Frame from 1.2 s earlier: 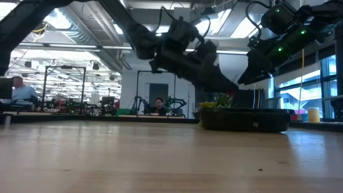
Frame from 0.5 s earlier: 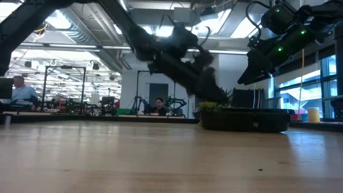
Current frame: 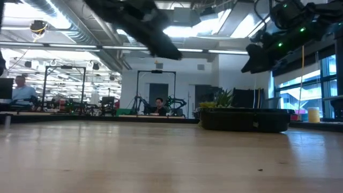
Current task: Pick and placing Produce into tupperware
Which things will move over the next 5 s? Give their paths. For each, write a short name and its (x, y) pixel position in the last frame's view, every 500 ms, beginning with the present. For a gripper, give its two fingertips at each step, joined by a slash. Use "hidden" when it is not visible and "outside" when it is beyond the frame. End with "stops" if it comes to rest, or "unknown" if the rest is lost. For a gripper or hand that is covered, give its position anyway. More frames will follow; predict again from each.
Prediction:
robot's left gripper: (181, 59)/(183, 56) (140, 50)/(142, 47) (115, 53)/(117, 50) (107, 60)/(109, 56) (98, 57)/(99, 53) (93, 65)/(95, 62) stops
robot's right gripper: (241, 73)/(250, 74) (245, 61)/(252, 65) (260, 52)/(266, 59) (264, 53)/(270, 59) (264, 58)/(269, 64) (261, 60)/(267, 66) stops

